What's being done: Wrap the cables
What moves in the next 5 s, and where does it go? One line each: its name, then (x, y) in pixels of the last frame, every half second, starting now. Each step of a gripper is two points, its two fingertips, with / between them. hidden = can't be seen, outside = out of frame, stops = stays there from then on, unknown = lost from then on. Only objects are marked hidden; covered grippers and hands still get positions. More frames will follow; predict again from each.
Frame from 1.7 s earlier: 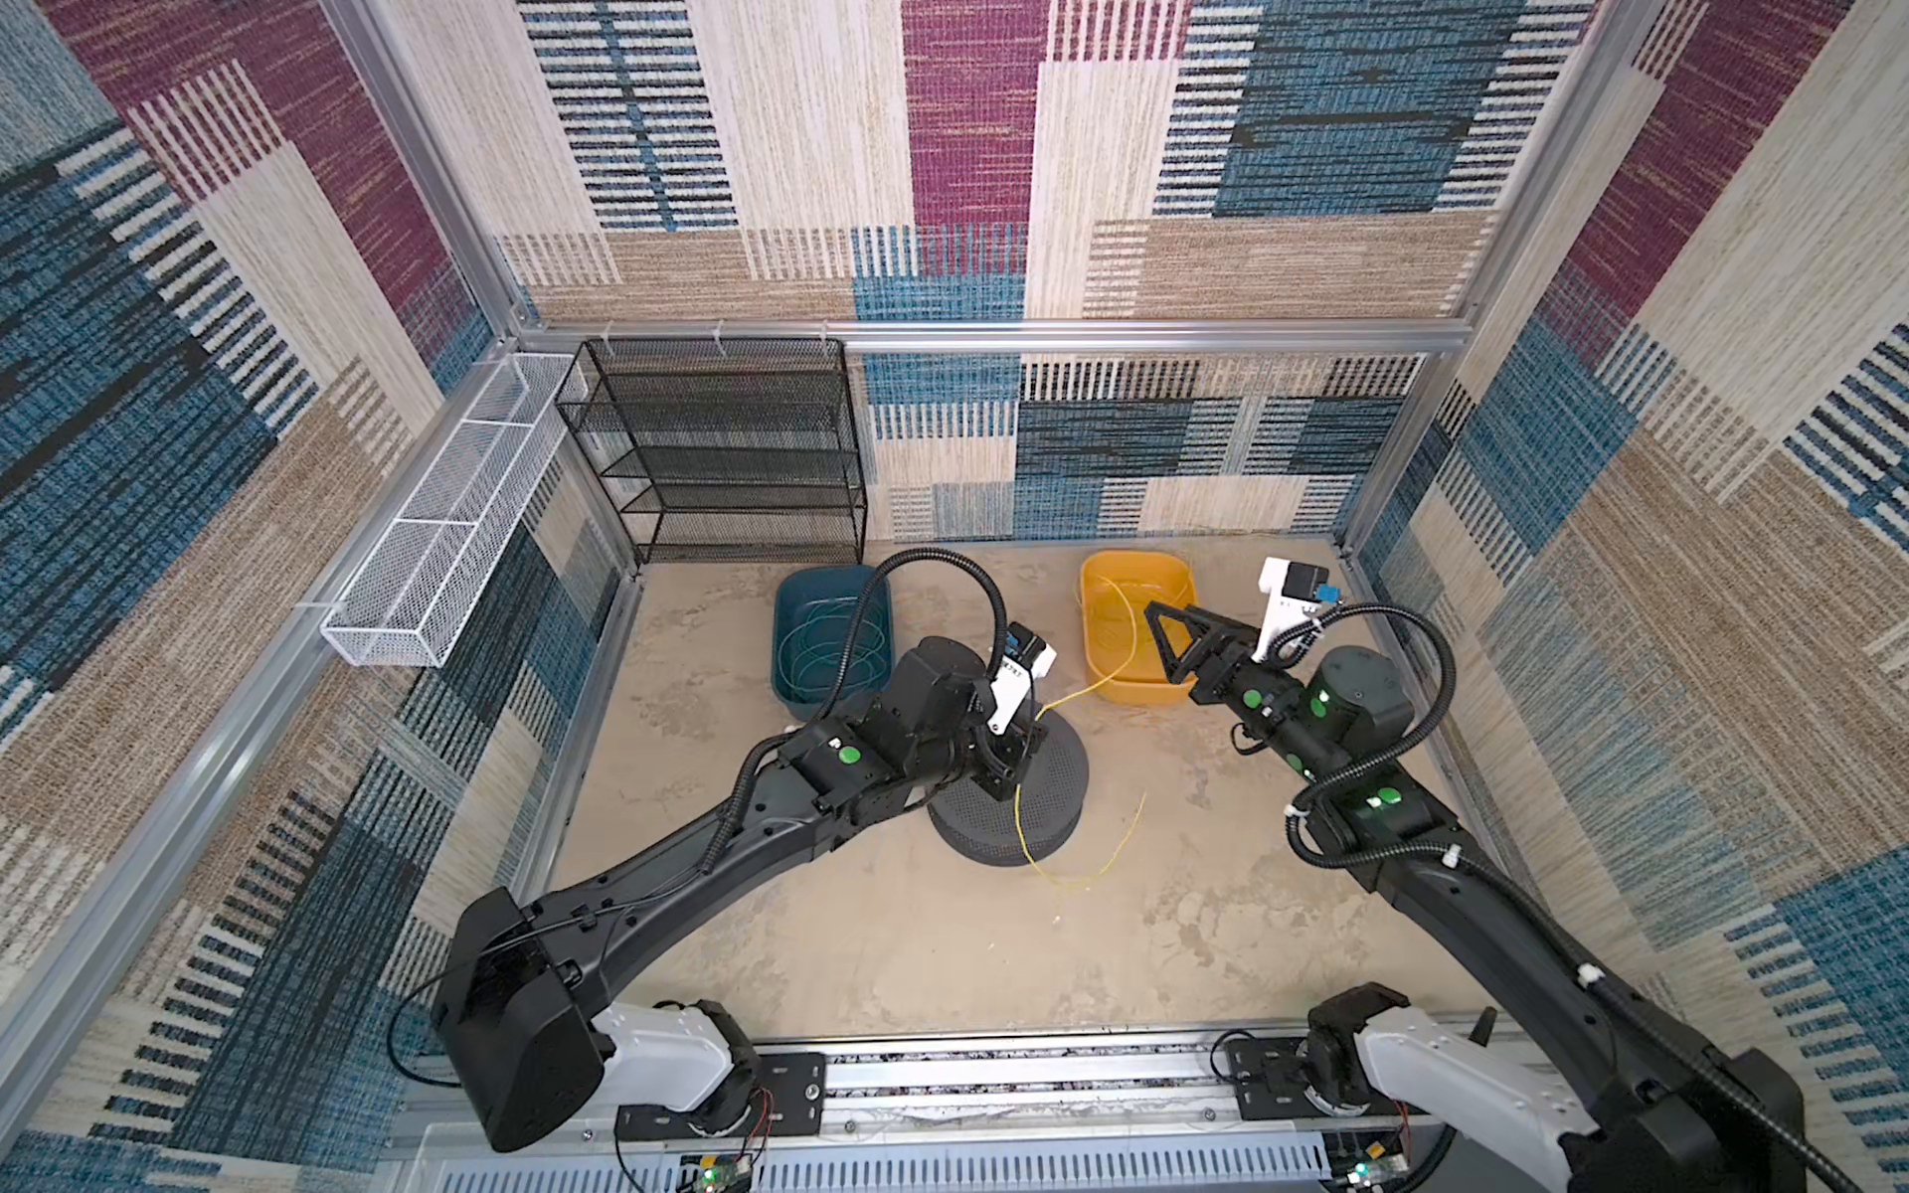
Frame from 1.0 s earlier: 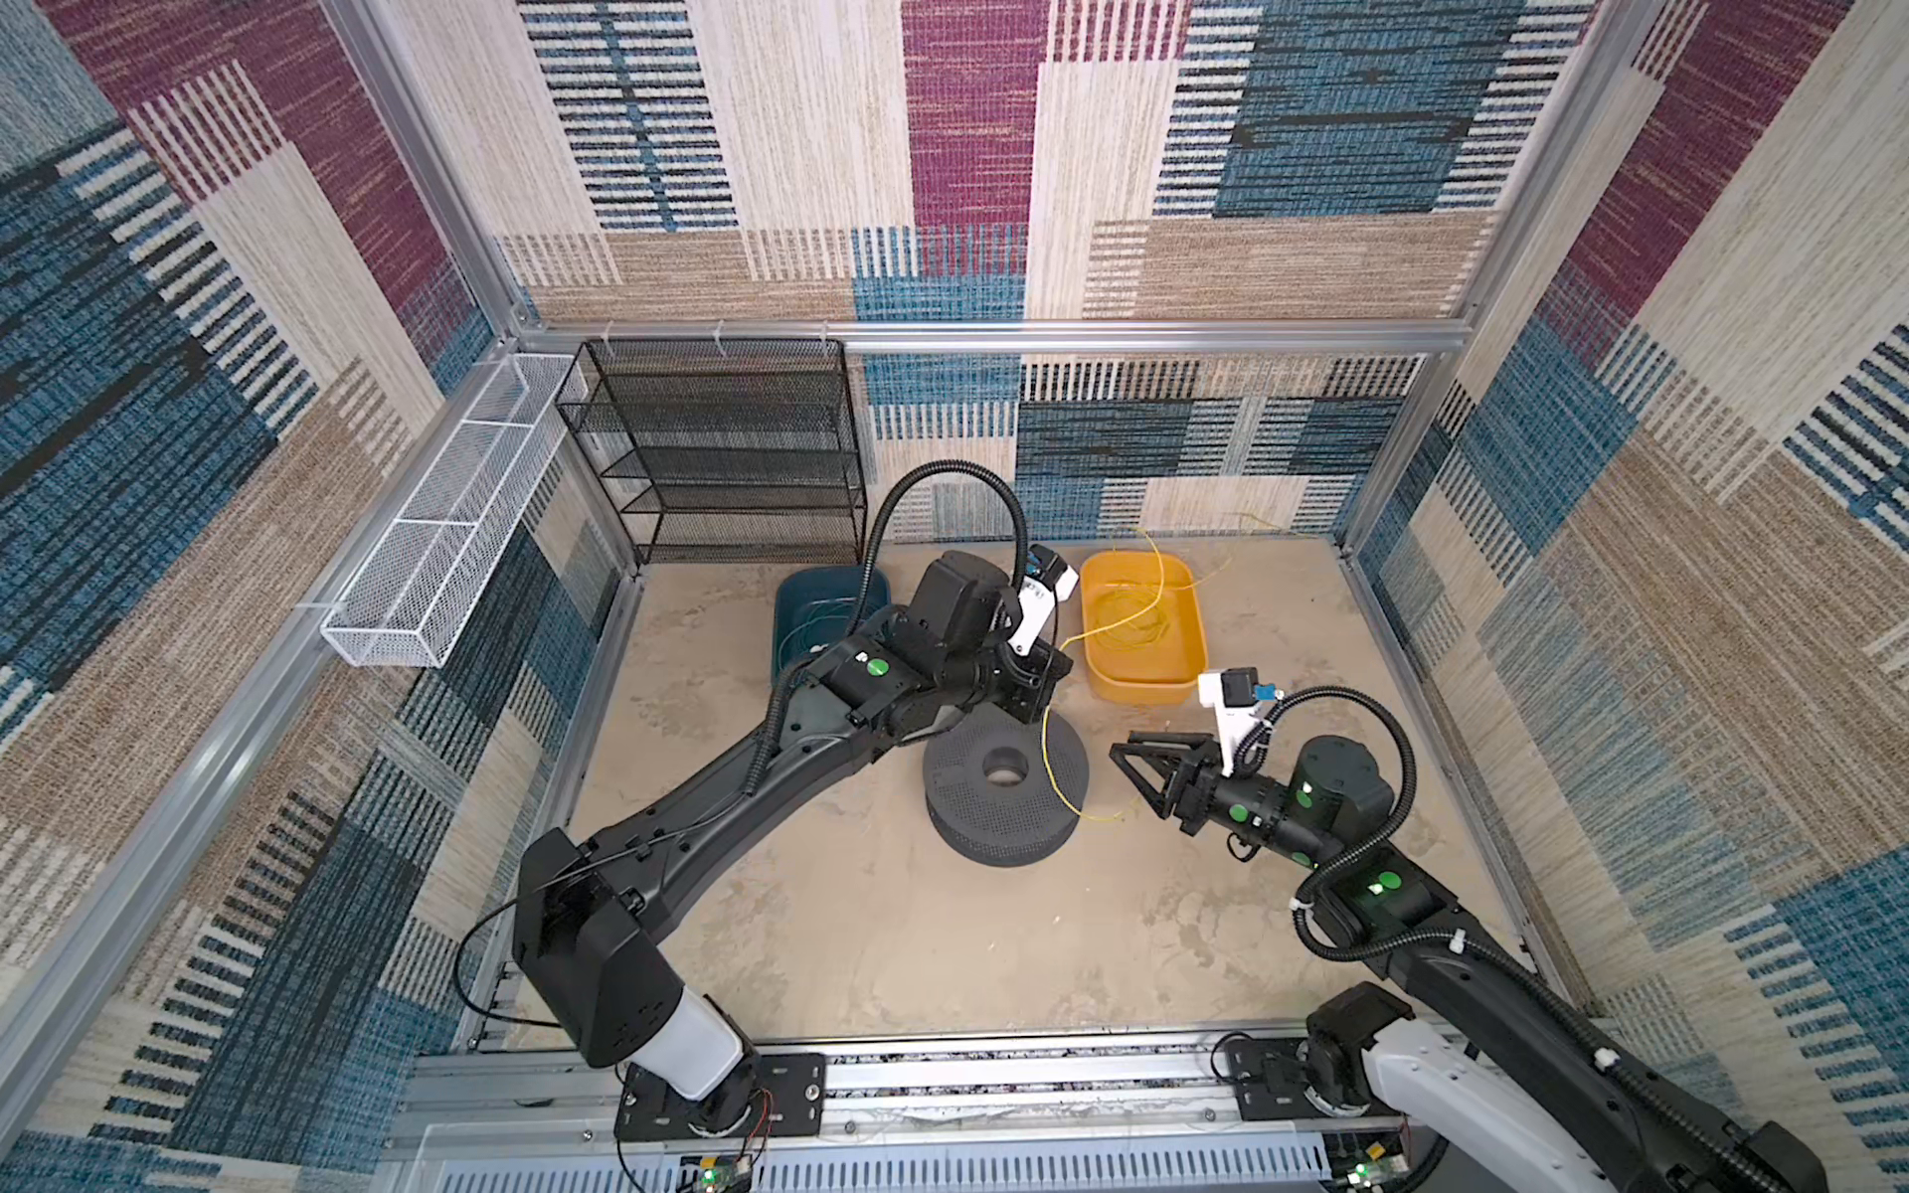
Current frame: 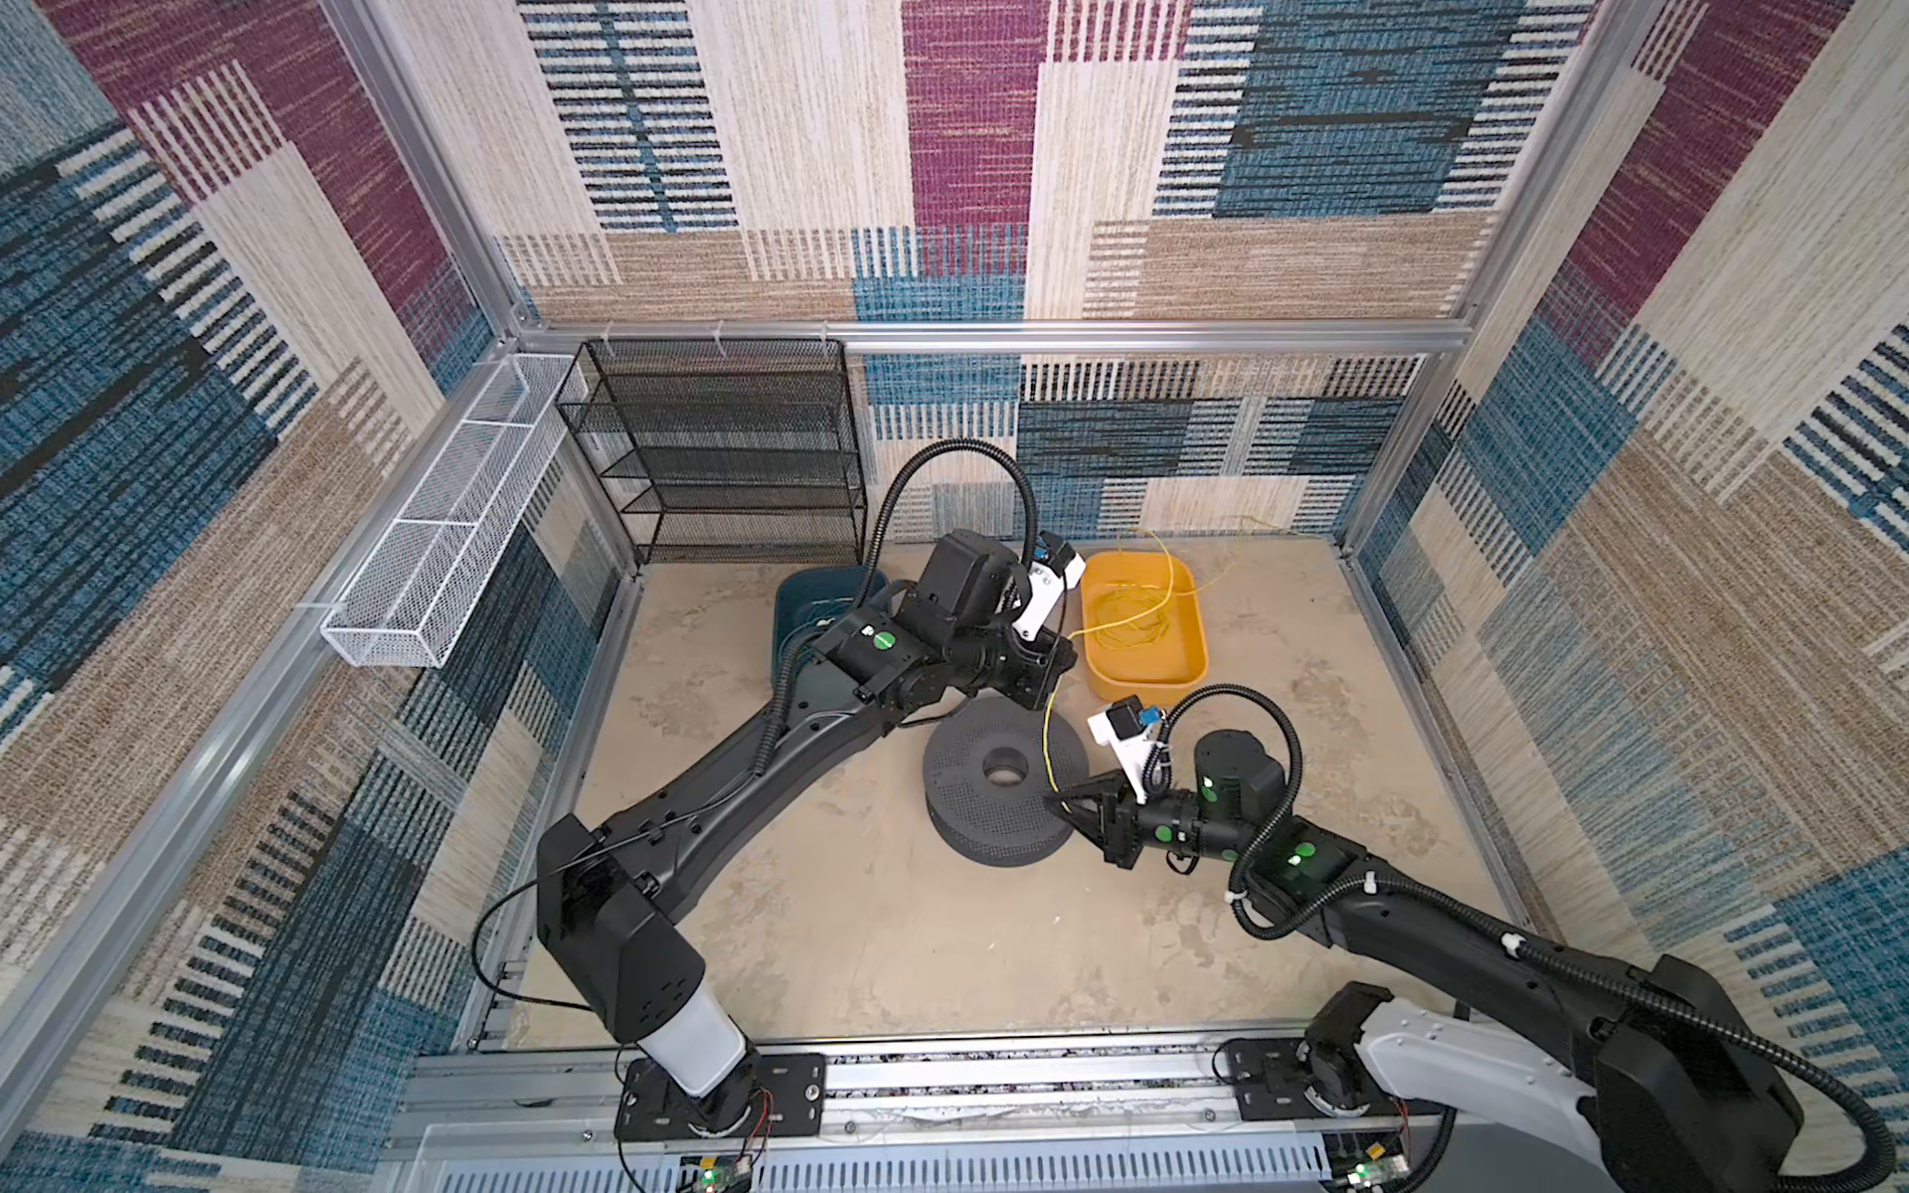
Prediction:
yellow cable: (1116, 623) (1145, 617) (1211, 588) (1221, 600) (1228, 607) (1226, 611) (1228, 611) (1230, 600) (1229, 582) (1246, 598) (1269, 616)
robot's left gripper: (1072, 660)/(1073, 660) (1059, 649)/(1092, 668) (988, 717)/(1021, 742) (1071, 717)/(1100, 744) (1119, 736)/(1141, 762) (1100, 732)/(1129, 769) (1135, 746)/(1142, 754) (1129, 751)/(1130, 751) (1076, 777)/(1076, 777) (1084, 748)/(1085, 748) (1092, 755)/(1093, 756)
robot's right gripper: (1045, 800)/(1048, 796) (1044, 789)/(1045, 788) (1082, 697)/(1083, 697) (1102, 664)/(1102, 664) (1117, 659)/(1117, 659) (1110, 663)/(1110, 663) (1113, 661)/(1113, 661) (1121, 654)/(1121, 654) (1104, 680)/(1111, 681) (1090, 732)/(1104, 734) (1087, 732)/(1093, 732)

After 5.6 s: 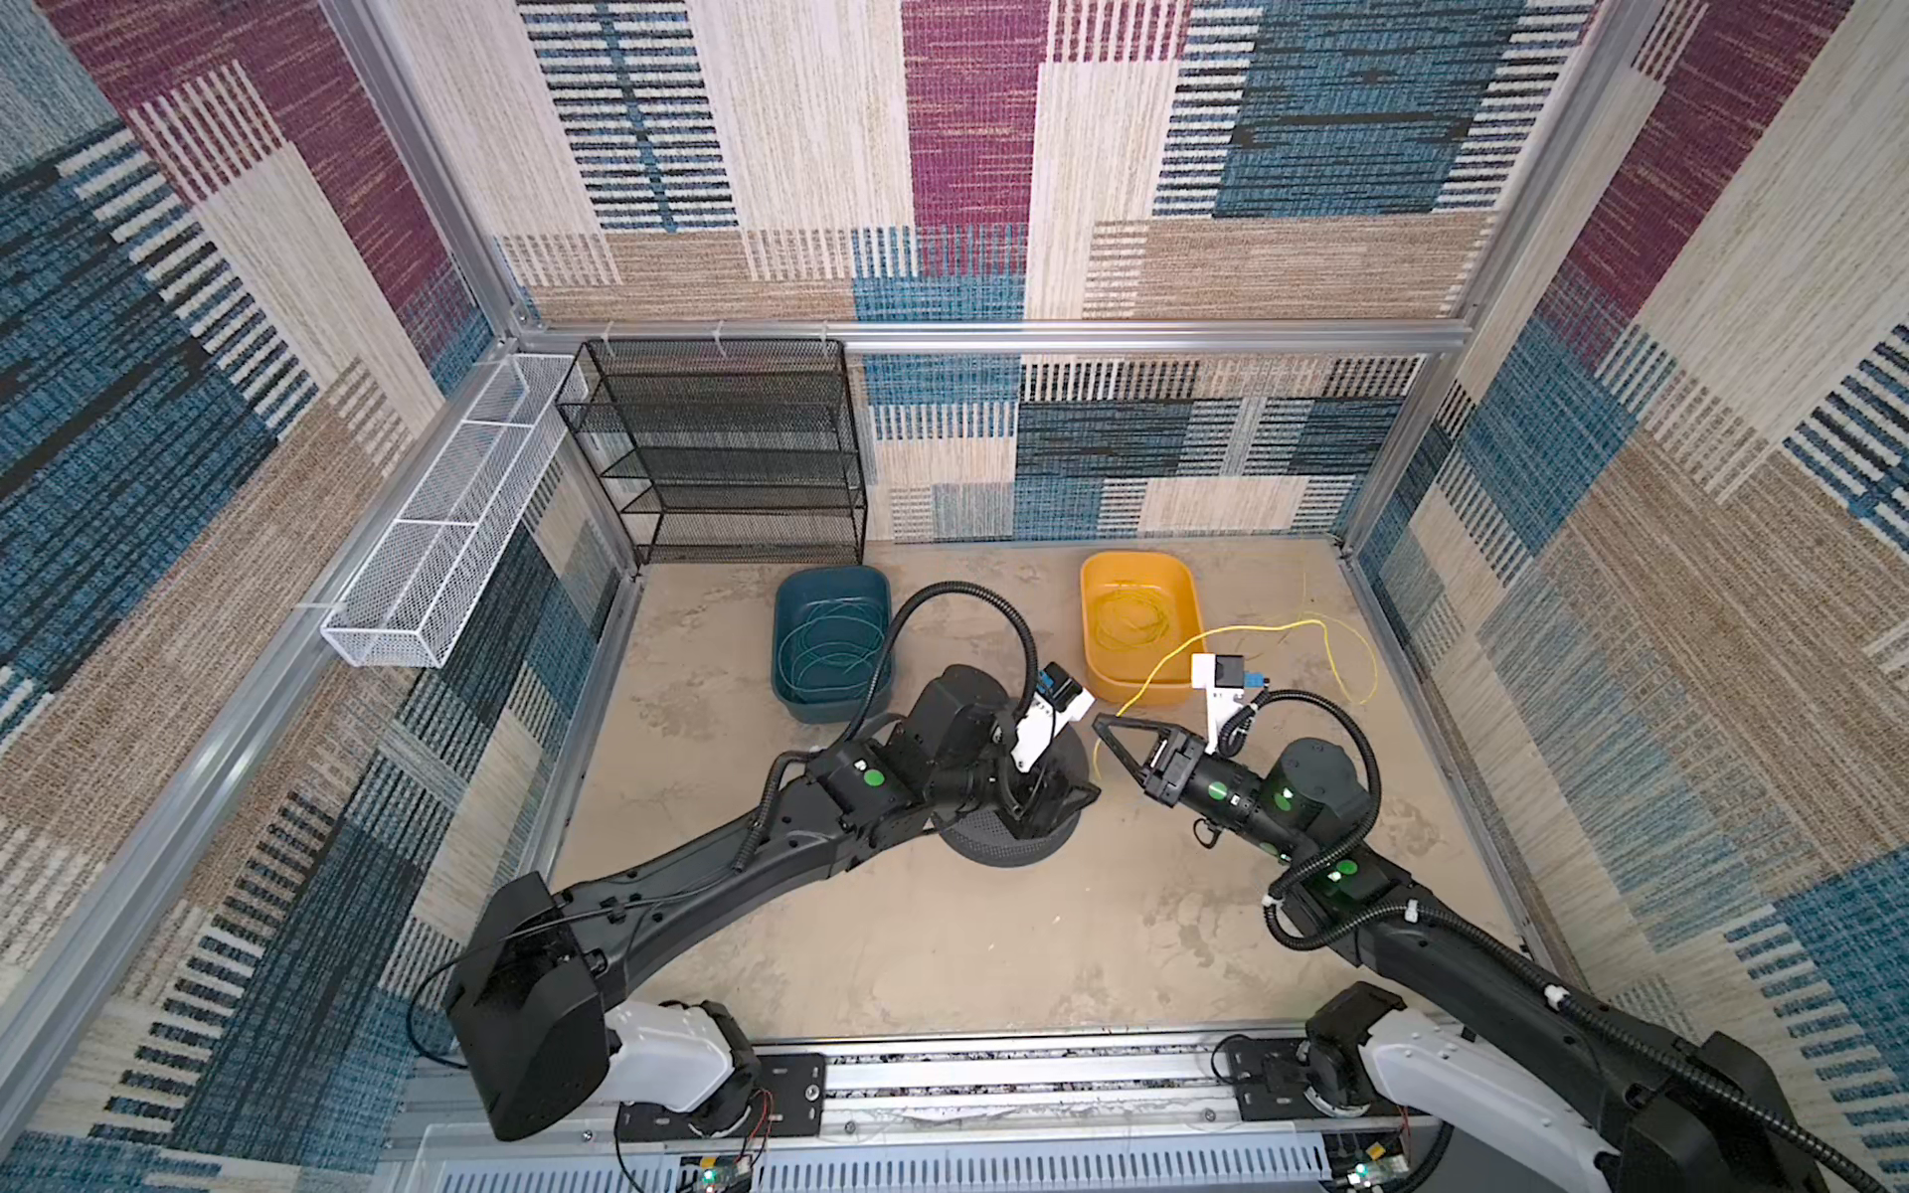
yellow cable: (1294, 623) (1342, 650) (1361, 660) (1373, 667) (1368, 660) (1357, 647) (1372, 680) (1386, 714) stops
robot's left gripper: (1067, 762)/(1096, 794) (1084, 768)/(1113, 805) (1121, 774)/(1138, 796) (1134, 794)/(1138, 800) (1124, 809)/(1124, 810) (1066, 805)/(1067, 806) (1057, 828)/(1057, 828) (1086, 791)/(1086, 791) (1090, 793)/(1090, 793) (1068, 782)/(1093, 811) (894, 799)/(940, 797)
robot's right gripper: (1095, 721)/(1096, 721) (1113, 716)/(1113, 717) (1128, 710)/(1127, 710) (1134, 710)/(1134, 711) (1130, 705)/(1131, 705) (1122, 720)/(1123, 720) (1109, 717)/(1120, 717) (1108, 752)/(1115, 757) (1099, 749)/(1100, 749) stops

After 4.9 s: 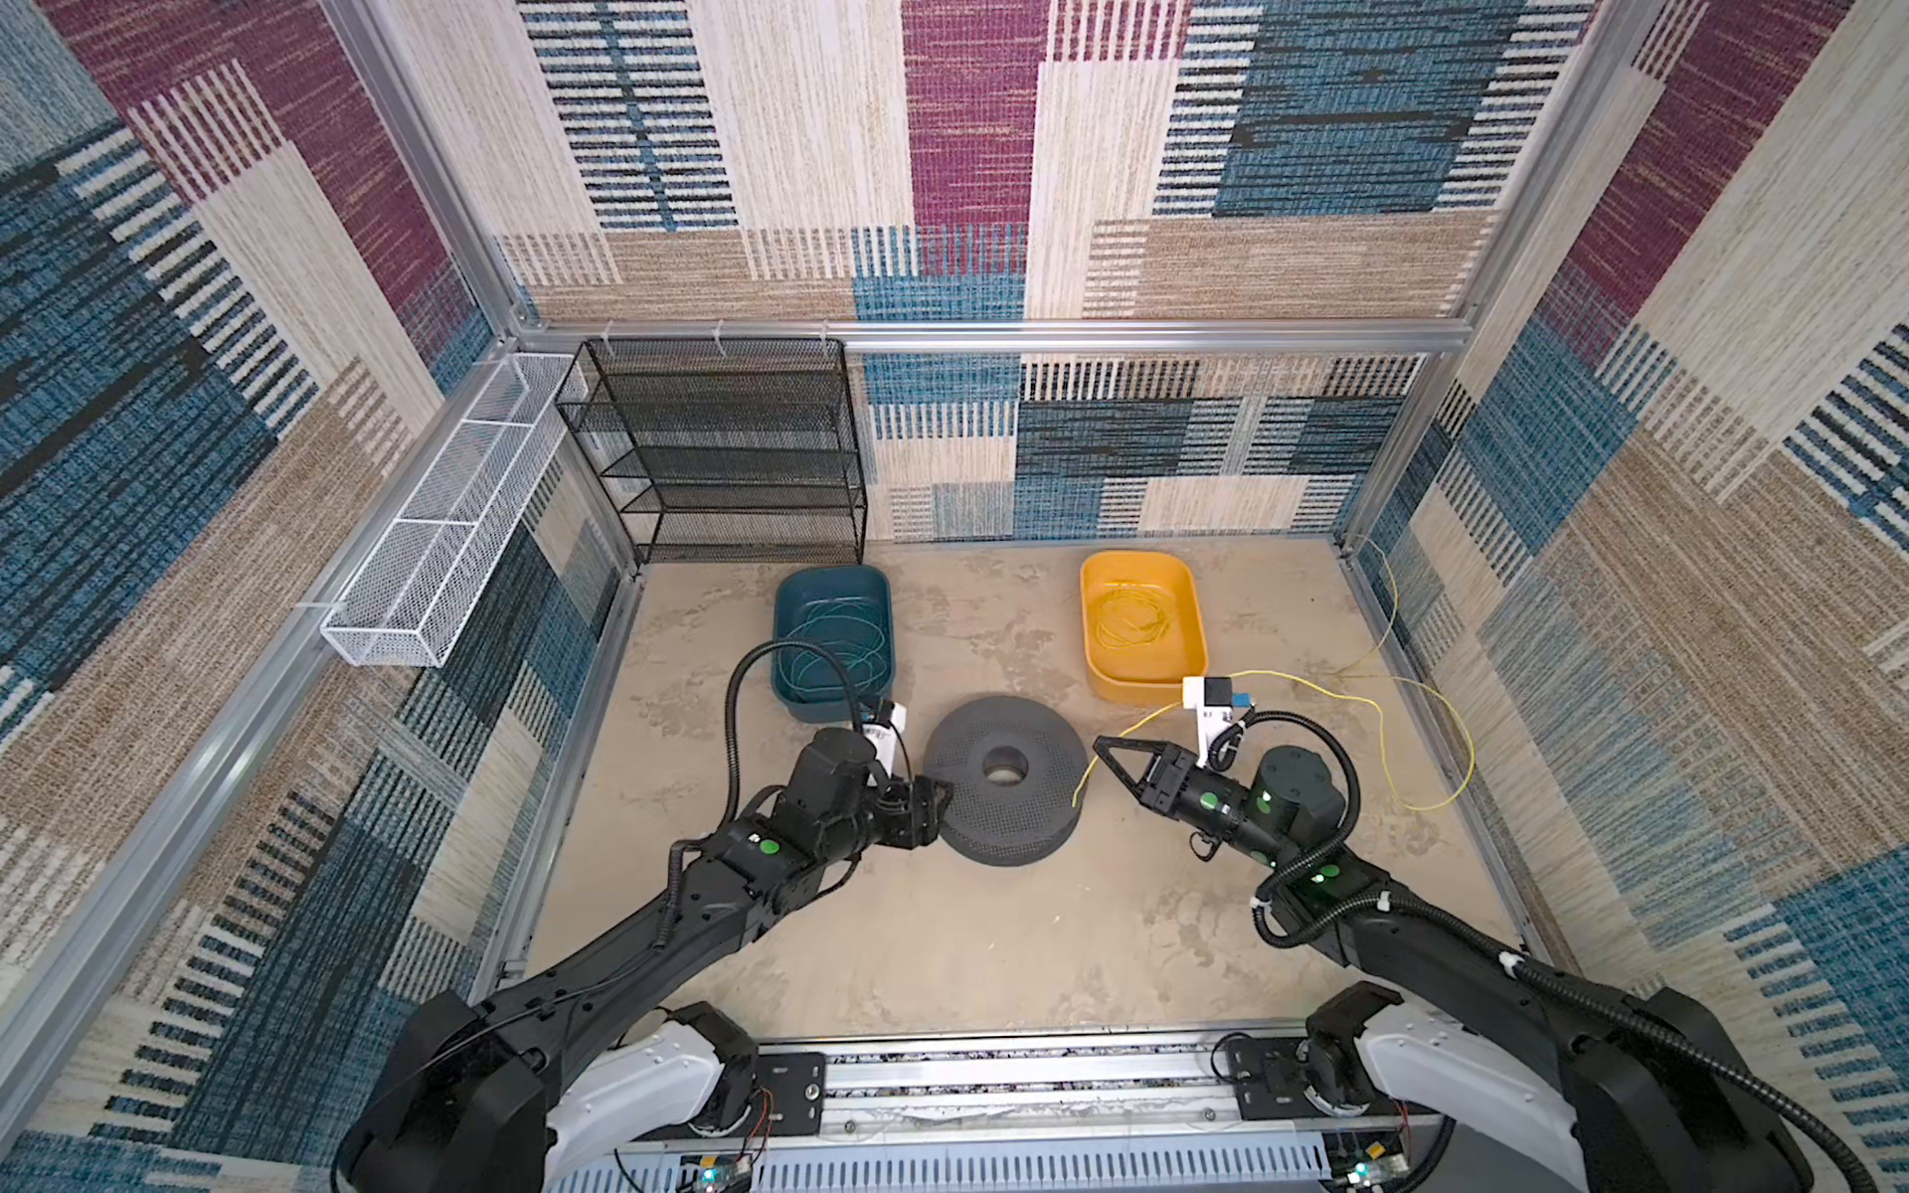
yellow cable: (1381, 713) (1379, 706) (1383, 704) (1394, 697) (1390, 685) (1381, 669) (1297, 620) (1187, 573) (1142, 588) (1131, 596) (1118, 583)
dark gray spool: (1005, 781) (1005, 781) (1012, 769) (971, 729) (959, 734) (956, 734) (953, 739) (950, 753) (943, 775) stops
robot's left gripper: (906, 786)/(953, 792) (920, 798)/(952, 785) (954, 763)/(956, 761) (937, 700)/(939, 699) (980, 719)/(982, 719) (958, 717)/(998, 723) (890, 759)/(940, 767) (895, 779)/(928, 786) (899, 771)/(937, 781) (904, 769)/(937, 781) (918, 766)/(941, 776)
robot's right gripper: (1097, 744)/(1097, 744) (1094, 738)/(1095, 738) (1096, 737)/(1097, 737) (1103, 727)/(1104, 727) (1106, 716)/(1106, 716) (1104, 713)/(1105, 713) (1026, 670)/(1027, 669) (948, 652)/(949, 652) (924, 687)/(925, 687) (928, 710)/(929, 710) (925, 689)/(927, 688)

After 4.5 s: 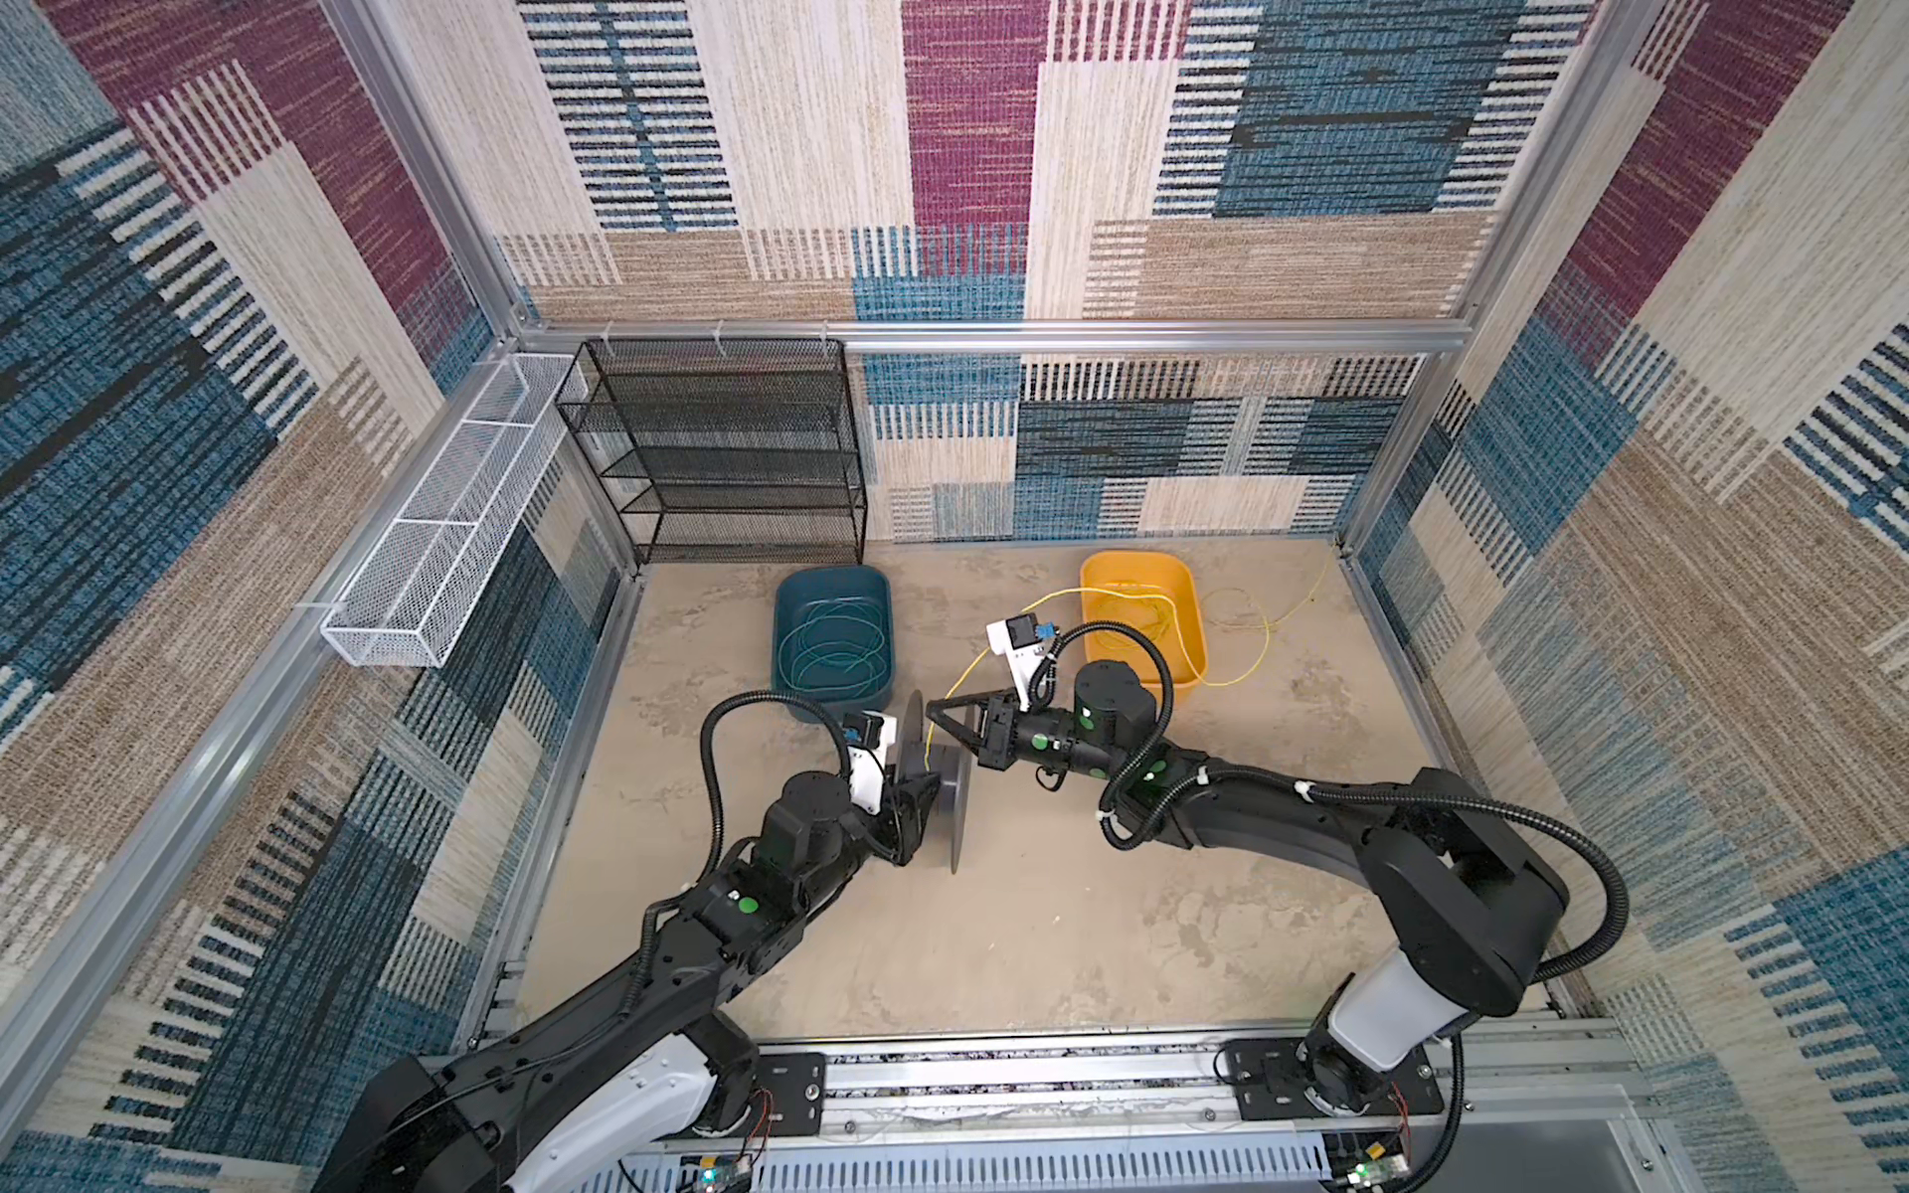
yellow cable: (1131, 596) (1118, 583) (1106, 569) (1098, 567) (1095, 573) (1098, 573) (1101, 573) (1106, 575) (1109, 580) (1033, 531) (998, 525)
dark gray spool: (934, 781) (939, 789) (944, 796) (948, 799) (951, 799) (949, 796) (949, 796) (951, 799) (949, 802) (910, 778) (887, 776)
robot's left gripper: (904, 769)/(937, 781) (918, 766)/(941, 776) (918, 757)/(949, 771) (923, 750)/(944, 759) (933, 749)/(939, 752) (916, 753)/(937, 762) (916, 763)/(938, 772) (924, 754)/(934, 758) (927, 757)/(930, 758) (879, 738)/(882, 739) (841, 721)/(844, 721)
robot's right gripper: (928, 710)/(929, 710) (925, 689)/(927, 688) (924, 703)/(925, 702) (921, 721)/(922, 721) (915, 724)/(916, 723) (918, 718)/(919, 717) (919, 718)/(920, 717) (921, 718)/(921, 718) (921, 719)/(922, 718) (942, 739)/(963, 726) (1121, 679)/(1159, 684)

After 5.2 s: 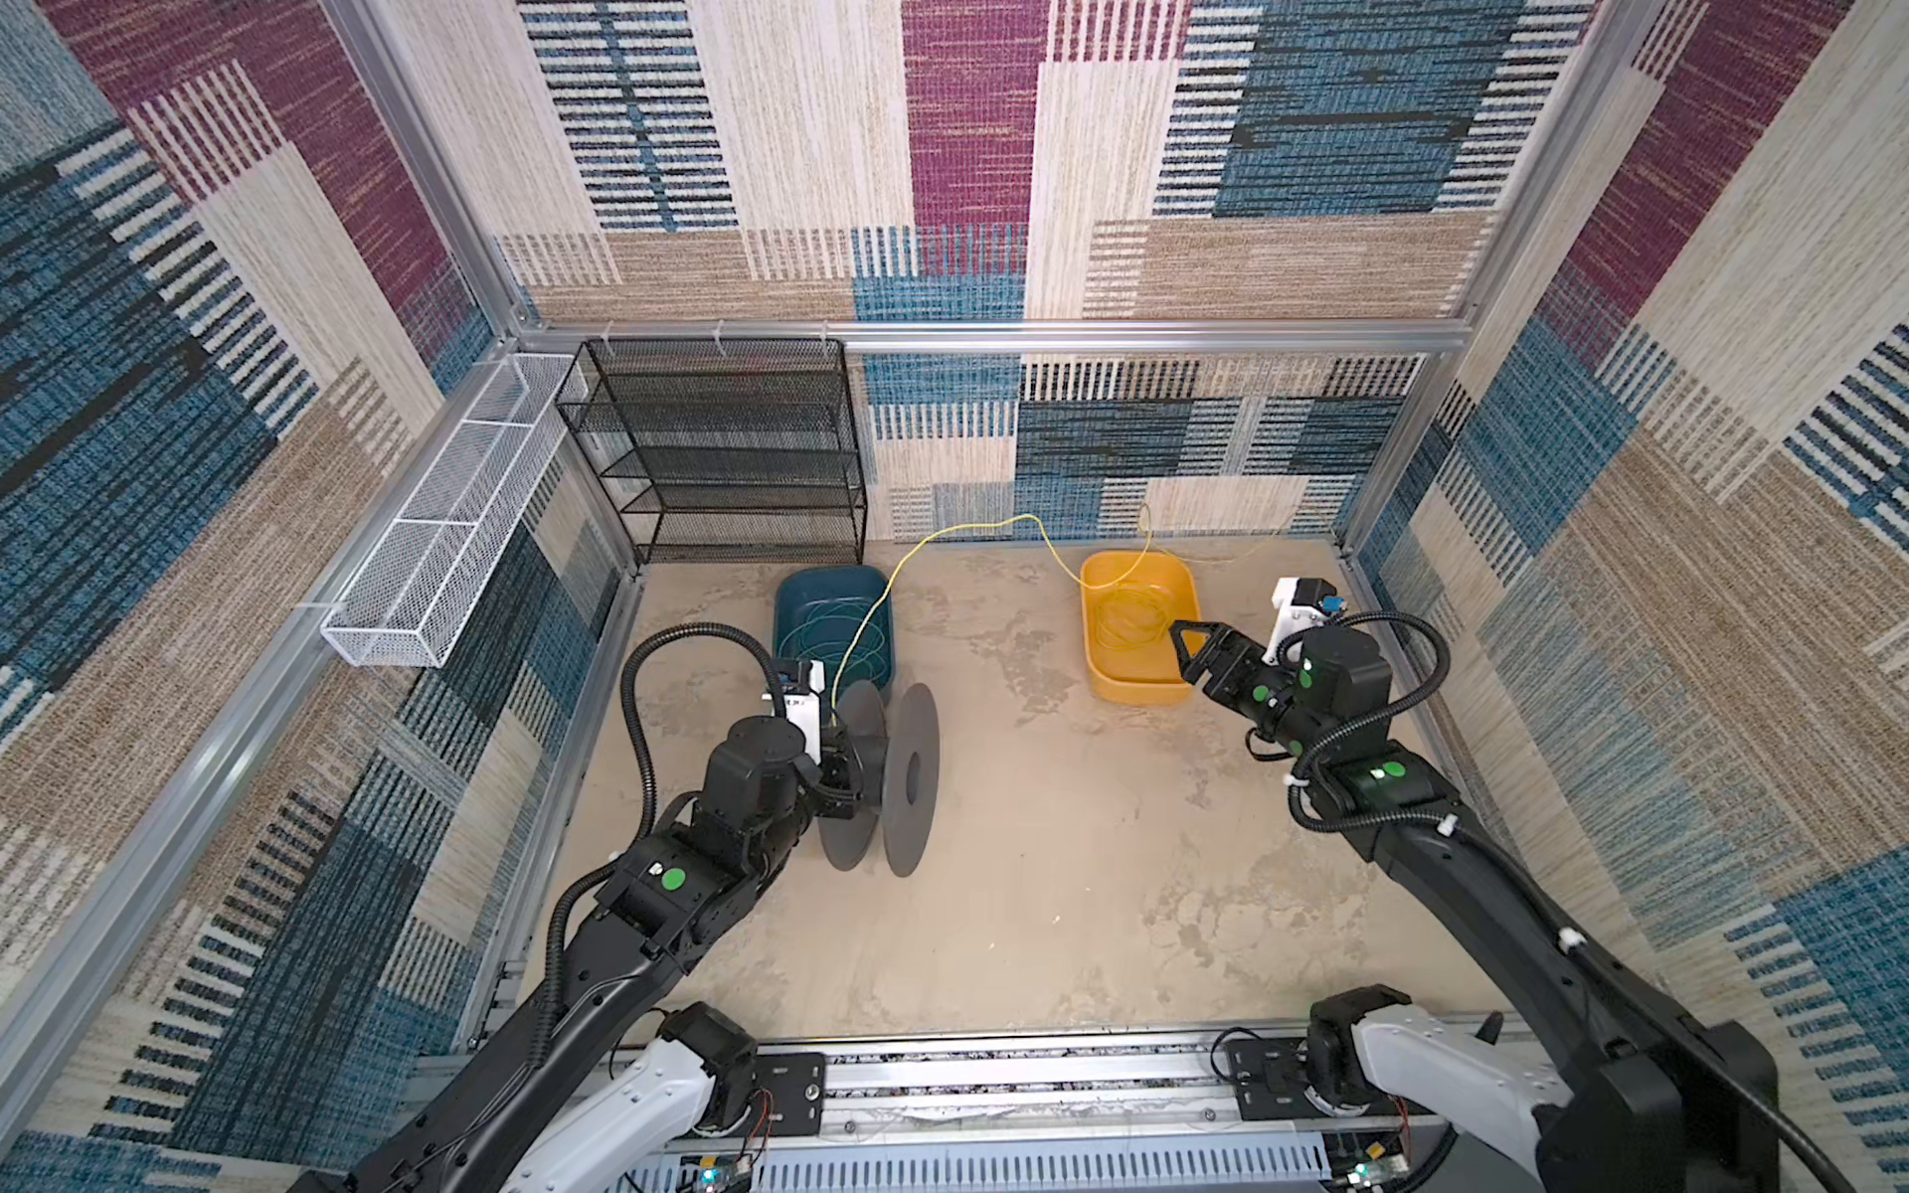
yellow cable: (990, 528) (990, 536) (990, 546) (994, 544) (998, 541) (1013, 504) (1041, 461) (1052, 451) (1022, 500) (994, 554) (997, 568)
dark gray spool: (880, 778) (884, 791) (892, 808) (894, 807) (897, 806) (901, 778) (886, 690) (851, 550) (776, 394) (701, 322) (699, 321)
robot's left gripper: (840, 730)/(843, 730) (838, 742)/(841, 743) (853, 756)/(856, 756) (855, 758)/(858, 758) (856, 759)/(859, 760) (868, 730)/(871, 730) (821, 643)/(824, 644) (773, 515)/(777, 516) (645, 354)/(647, 352) (568, 313)/(569, 311) (606, 328)/(607, 326)
robot's right gripper: (1177, 626)/(1221, 650) (1214, 545)/(1226, 588) (1250, 555)/(1267, 596) (1247, 531)/(1259, 562) (1248, 540)/(1249, 542) (1266, 493)/(1267, 494) (1270, 520)/(1271, 522) (1269, 590)/(1270, 591) (1272, 639)/(1274, 640) (1254, 671)/(1256, 672) (1181, 696)/(1183, 697)

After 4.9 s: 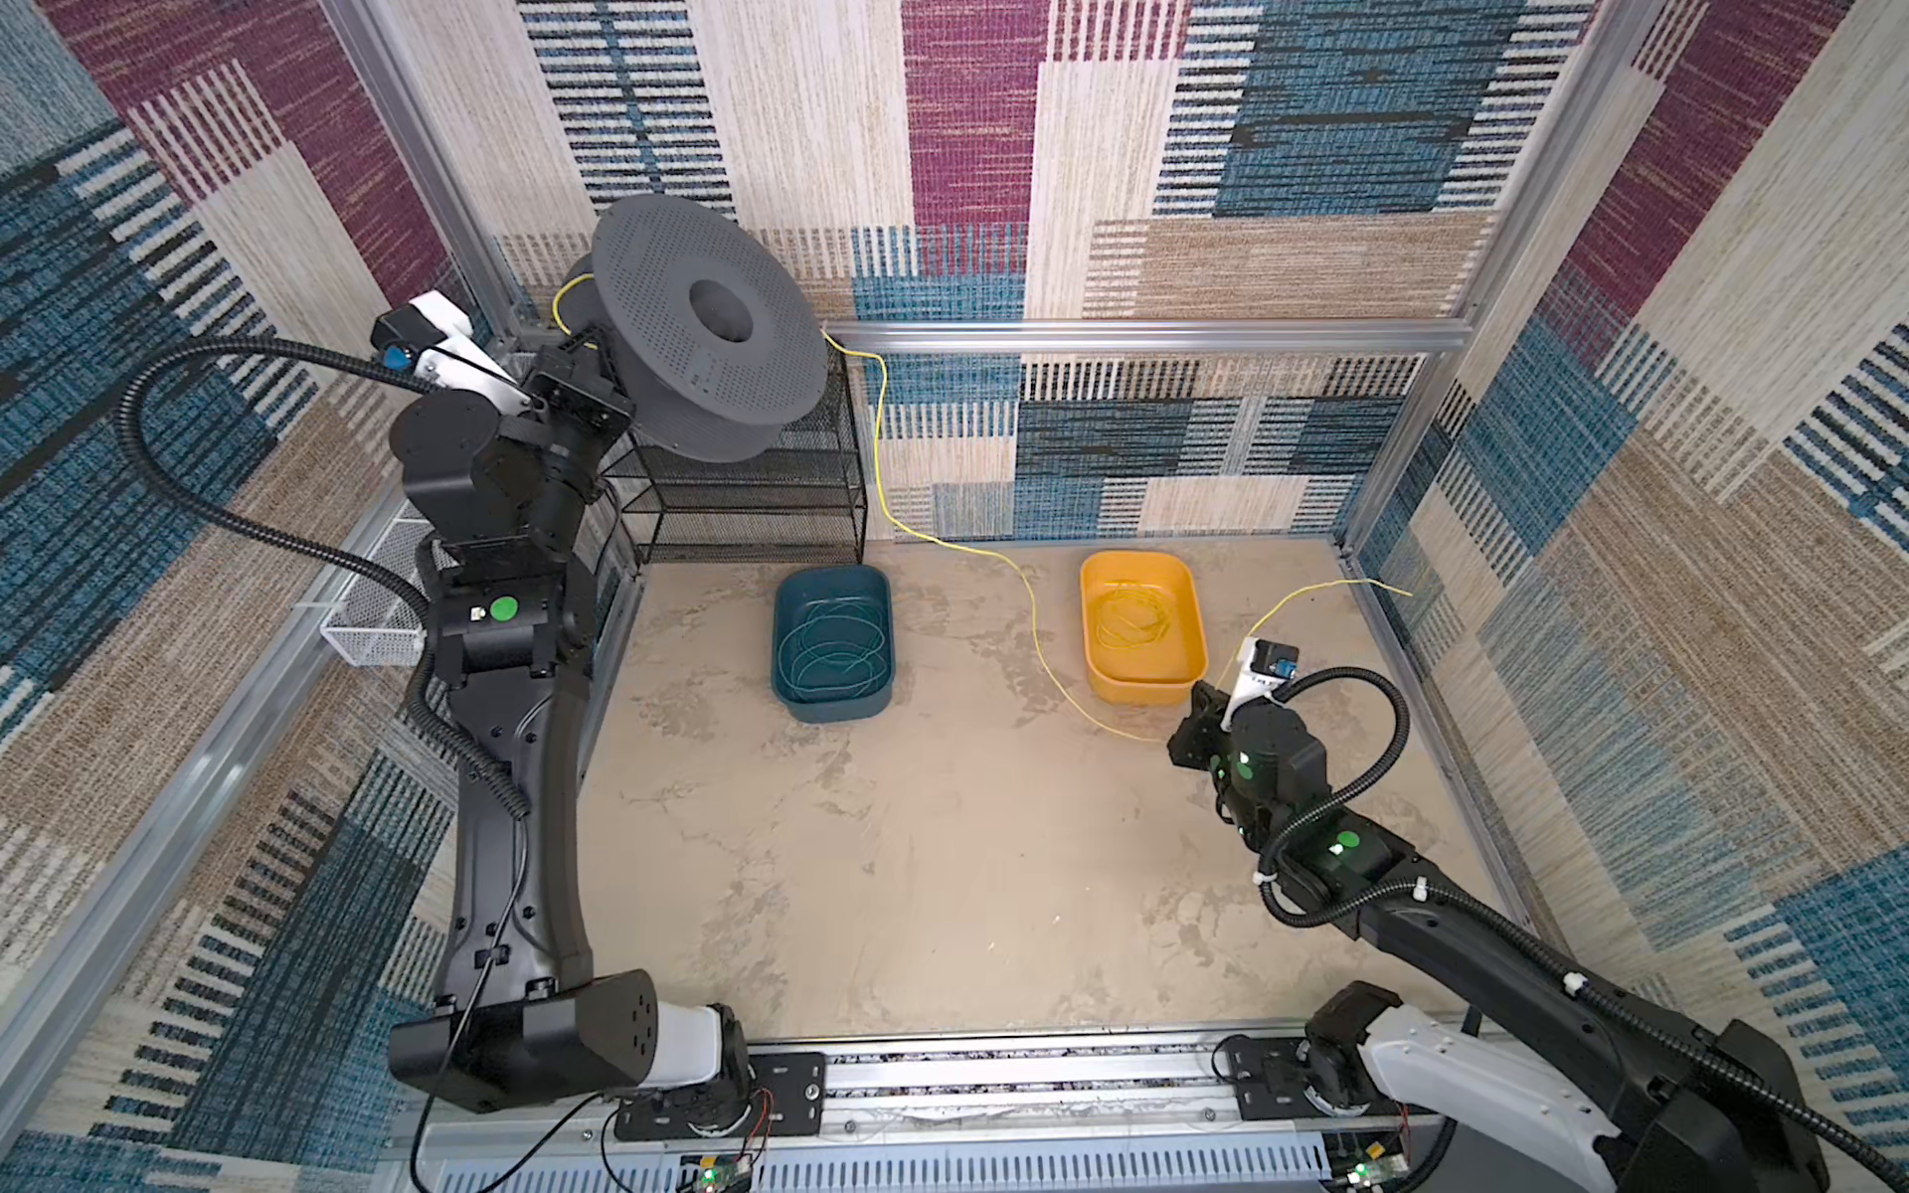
yellow cable: (996, 558) (1002, 608) (1080, 598) (1141, 576) (1102, 532) (980, 597) (1049, 661) (1118, 725) (1104, 765) (1095, 793) (1134, 684)
dark gray spool: (701, 328) (689, 292) (808, 340) (901, 376) (885, 359) (863, 345) (900, 432) (937, 519) (926, 476) (929, 494) (940, 573)
robot's left gripper: (595, 331)/(596, 329) (590, 301)/(592, 298) (725, 270)/(728, 268) (864, 350)/(868, 350) (812, 318)/(815, 318) (777, 306)/(780, 304) (854, 358)/(857, 357) (910, 466)/(913, 466) (900, 437)/(903, 437) (899, 421)/(902, 421) (912, 530)/(915, 530)
robot's right gripper: (1196, 687)/(1198, 688) (1159, 740)/(1161, 740) (1098, 766)/(1101, 765) (1081, 684)/(1083, 683) (1104, 728)/(1106, 727) (971, 877)/(973, 875) (933, 877)/(934, 875) (1027, 731)/(1029, 728) (973, 817)/(974, 814) (1022, 803)/(1022, 799) (1139, 588)/(1140, 585)

